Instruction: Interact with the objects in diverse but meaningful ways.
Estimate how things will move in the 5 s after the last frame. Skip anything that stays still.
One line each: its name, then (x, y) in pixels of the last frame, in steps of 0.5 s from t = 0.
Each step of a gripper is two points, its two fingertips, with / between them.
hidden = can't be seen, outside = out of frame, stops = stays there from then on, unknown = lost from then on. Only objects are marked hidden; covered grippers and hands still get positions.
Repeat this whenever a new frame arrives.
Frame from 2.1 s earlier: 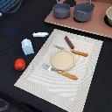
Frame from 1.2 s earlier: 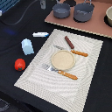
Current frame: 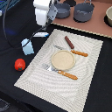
white and blue toy fish: (41, 35) (41, 35) (41, 35) (41, 35) (40, 34) (40, 33) (40, 32) (41, 32) (42, 32) (42, 41) (42, 53)
gripper: (44, 25)/(47, 16) (44, 30)/(47, 21) (44, 35)/(46, 27) (41, 37)/(44, 28) (41, 37)/(42, 33) (41, 36)/(42, 33) (43, 27)/(44, 24) (46, 21)/(47, 18) (43, 29)/(45, 25) (41, 42)/(43, 38) (43, 51)/(46, 47)

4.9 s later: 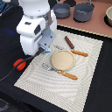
white and blue toy fish: (41, 50) (43, 62) (40, 72) (36, 77) (37, 77) stops
gripper: (42, 49)/(45, 46) (44, 61)/(48, 57) (40, 73)/(44, 69) (34, 78)/(39, 74) (32, 80)/(44, 70) (31, 70)/(44, 59) (27, 64)/(39, 54) (21, 53)/(33, 43) (22, 44)/(31, 34) (29, 41)/(29, 30) (30, 42)/(27, 30)

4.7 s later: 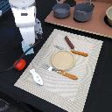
light blue toy milk carton: (27, 47) (27, 47) (27, 47) (27, 47) (27, 47) (27, 47) (30, 45) (34, 42) (39, 39) (48, 37) (56, 37)
gripper: (30, 41)/(29, 30) (30, 41)/(26, 30) (28, 42)/(24, 31) (28, 44)/(24, 33) (27, 47)/(24, 36) (27, 49)/(23, 38) (27, 44)/(25, 38) (29, 41)/(27, 35) (37, 36)/(35, 30) (46, 33)/(44, 27) (54, 35)/(52, 29)

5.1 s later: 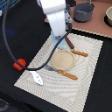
light blue toy milk carton: (58, 37) (60, 34) (63, 30) (65, 27) (60, 29) (57, 31) (58, 33) (59, 35) (59, 35) (59, 35) hidden
gripper: (56, 35)/(54, 28) (66, 31)/(62, 25) (69, 25)/(65, 20) (66, 24)/(62, 19) (58, 27)/(54, 22) (58, 29)/(54, 23) (61, 28)/(54, 20) (60, 20)/(60, 11) (58, 22)/(66, 14) (61, 26)/(72, 19) (60, 31)/(71, 24)

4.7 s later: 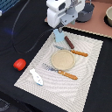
brown toy sausage: (69, 42) (69, 42) (69, 42) (69, 42) (70, 42) (71, 42) (74, 40) (78, 39) (73, 45) (69, 50) (67, 54)
red toy tomato: (20, 65) (20, 65) (20, 65) (19, 65) (18, 64) stops
gripper: (60, 28)/(71, 21) (60, 33)/(71, 26) (61, 39)/(73, 32) (64, 42)/(76, 36) (64, 44)/(76, 40) (68, 43)/(71, 42) (75, 39)/(78, 39) (75, 40)/(79, 40) (68, 49)/(71, 49) (66, 52)/(69, 52) (65, 53)/(68, 54)

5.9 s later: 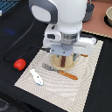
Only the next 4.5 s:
red toy tomato: (20, 65) (20, 65) (20, 65) (20, 65) (20, 65) (20, 64) (19, 64) (18, 64) (16, 62) (15, 62)
gripper: (60, 55)/(71, 57) (54, 52)/(71, 55) (43, 53)/(59, 59) (33, 52)/(48, 59) (23, 50)/(37, 57) (14, 51)/(28, 60) (12, 55)/(26, 63) (11, 57)/(24, 65) (8, 58)/(19, 66) (8, 59)/(18, 65)

